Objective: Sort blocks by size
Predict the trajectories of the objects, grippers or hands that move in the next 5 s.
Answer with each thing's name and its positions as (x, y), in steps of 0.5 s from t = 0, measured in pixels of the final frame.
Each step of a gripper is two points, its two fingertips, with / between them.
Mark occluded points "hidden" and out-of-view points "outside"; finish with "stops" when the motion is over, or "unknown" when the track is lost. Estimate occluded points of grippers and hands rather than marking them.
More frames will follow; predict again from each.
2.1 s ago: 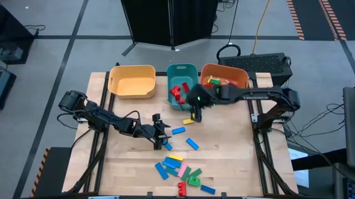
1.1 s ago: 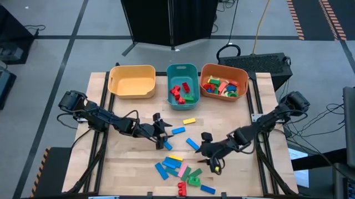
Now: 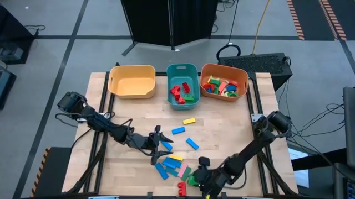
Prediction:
green studded toy brick: (194, 181) (192, 180) (194, 178) (194, 176) (193, 170) (190, 146) (186, 116) (182, 91) (182, 85) (181, 87) (180, 88)
green rectangular block: (195, 174) (195, 174) (196, 171) (195, 169) (194, 167) stops
robot's left gripper: (174, 143)/(173, 153) (177, 145)/(176, 155) (178, 146)/(177, 156) (177, 147)/(177, 156) (174, 149)/(174, 159) (172, 150)/(173, 160) (171, 151)/(172, 161) (171, 150)/(172, 160) (171, 146)/(173, 155) (172, 140)/(174, 149) (172, 146)/(173, 155)
robot's right gripper: (194, 185)/(193, 176) (193, 188)/(194, 179) (195, 182)/(195, 174) (195, 179)/(194, 171) (194, 175)/(194, 169) (193, 155)/(193, 148) (185, 121)/(186, 114) (181, 92)/(183, 86) (181, 87)/(183, 82) (180, 86)/(183, 79) (179, 87)/(181, 79)

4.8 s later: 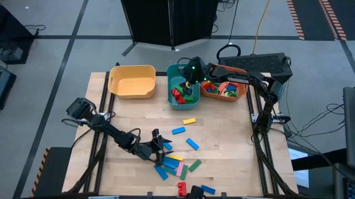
green rectangular block: (184, 172) (184, 172) (184, 172) (184, 172) (184, 172) (184, 172) (184, 171) (185, 165) stops
robot's left gripper: (172, 142)/(173, 152) (172, 151)/(172, 160) (170, 159)/(169, 169) (175, 163)/(174, 174) (178, 177)/(176, 187) (179, 175)/(177, 185) (183, 173)/(181, 183) (186, 162)/(187, 172) (181, 157)/(182, 166) (176, 156)/(178, 165) (176, 155)/(178, 165)
robot's right gripper: (179, 85)/(182, 78) (181, 105)/(181, 96) (184, 139)/(180, 129) (191, 160)/(186, 150) (193, 169)/(188, 159) (200, 181)/(194, 172) (196, 187)/(189, 179) (196, 187)/(189, 179) (190, 190)/(183, 181) (188, 191)/(181, 183) (188, 190)/(183, 185)

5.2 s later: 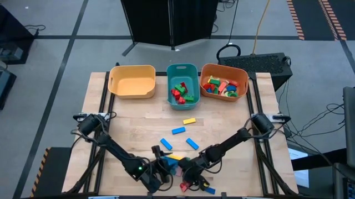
red studded toy brick: (185, 185) (184, 169) (184, 128) (183, 95) (183, 87) (185, 88) (189, 91) stops
blue rectangular block: (178, 130) (178, 130) (178, 130) (178, 130) (178, 130) (178, 130) (178, 130) (178, 130) (178, 128) (174, 124) (168, 119)
robot's left gripper: (173, 153)/(176, 162) (166, 151)/(170, 160) (163, 148)/(168, 156) (164, 145)/(168, 153) (163, 138)/(168, 146) (165, 133)/(169, 141) (172, 127)/(174, 135) (177, 126)/(178, 134) (177, 124)/(178, 130) (176, 124)/(176, 127) (170, 119)/(170, 122)
robot's right gripper: (188, 188)/(184, 183) (188, 173)/(184, 168) (185, 134)/(183, 127) (183, 93)/(183, 87) (182, 91)/(183, 86) (182, 91)/(183, 84) (186, 86)/(188, 79) (201, 100)/(201, 93) (207, 110)/(208, 103) (207, 107)/(208, 100) (206, 105)/(207, 98)

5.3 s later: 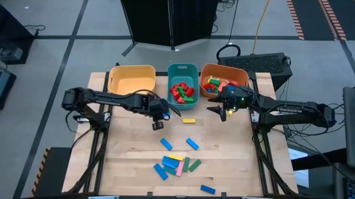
blue rectangular block: (165, 116) (154, 97) (146, 81) (144, 76) (145, 81) (145, 86) (145, 86) hidden hidden hidden (145, 86)
yellow rectangular block: (189, 121) (189, 121) (189, 121) (189, 121) (189, 121) (189, 121) (189, 121) (189, 121) (189, 120) (186, 119) (182, 112)
robot's left gripper: (162, 113)/(163, 115) (151, 97)/(152, 100) (141, 80)/(143, 83) (140, 78)/(143, 80) (140, 81)/(142, 83) (137, 81)/(143, 86) (138, 77)/(143, 83) (142, 79)/(147, 85) (153, 87)/(156, 94) (160, 95)/(162, 103) (168, 102)/(169, 111)
robot's right gripper: (206, 108)/(208, 101) (206, 108)/(207, 101) (206, 108)/(207, 101) (206, 108)/(207, 102) (203, 115)/(204, 108) (197, 121)/(198, 114) (195, 123)/(195, 115) (192, 124)/(192, 117) (191, 122)/(191, 119) (187, 122)/(187, 119) (184, 113)/(184, 109)

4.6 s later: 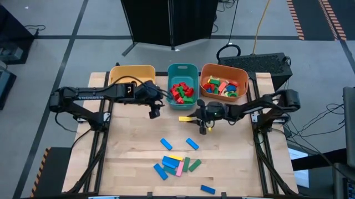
yellow rectangular block: (185, 119) (181, 111) (179, 112) (179, 112) (179, 112) (178, 110) (174, 102) (161, 91) (155, 86) (149, 86) (143, 89)
robot's left gripper: (162, 96)/(164, 105) (169, 102)/(170, 111) (173, 105)/(174, 114) (176, 107)/(177, 116) (177, 110)/(177, 113) (176, 107)/(177, 110) (171, 100)/(172, 103) (158, 90)/(160, 93) (152, 86)/(154, 88) (146, 85)/(148, 87) (142, 90)/(144, 92)
robot's right gripper: (187, 121)/(187, 118) (183, 113)/(183, 110) (181, 114)/(181, 110) (181, 114)/(181, 110) (181, 114)/(181, 111) (181, 116)/(181, 110) (188, 108)/(190, 101) (190, 118)/(191, 113) (191, 127)/(192, 121) (193, 128)/(194, 122) (193, 129)/(193, 124)

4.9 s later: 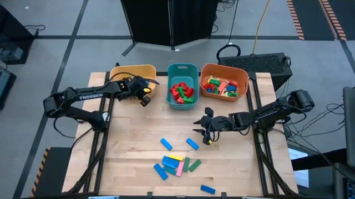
yellow rectangular block: (144, 90) (139, 87) stops
blue rectangular block: (192, 144) (192, 144) (192, 144) (192, 144) (192, 142) (191, 142) (190, 142) (189, 142) (181, 140) (176, 139) (176, 136)
robot's left gripper: (143, 90)/(145, 92) (138, 89)/(140, 91) (138, 85)/(143, 90) (149, 99)/(151, 106) (157, 112)/(159, 121) (167, 123)/(168, 132) (172, 127)/(172, 135) (173, 129)/(172, 138) (174, 133)/(173, 142) (174, 133)/(173, 141) (173, 135)/(173, 139)
robot's right gripper: (193, 129)/(193, 124) (192, 129)/(193, 124) (195, 140)/(196, 135) (193, 149)/(194, 144) (192, 147)/(194, 142) (192, 146)/(196, 137) (191, 146)/(194, 139) (190, 143)/(191, 140) (179, 141)/(180, 138) (177, 141)/(177, 137) (176, 141)/(177, 137)

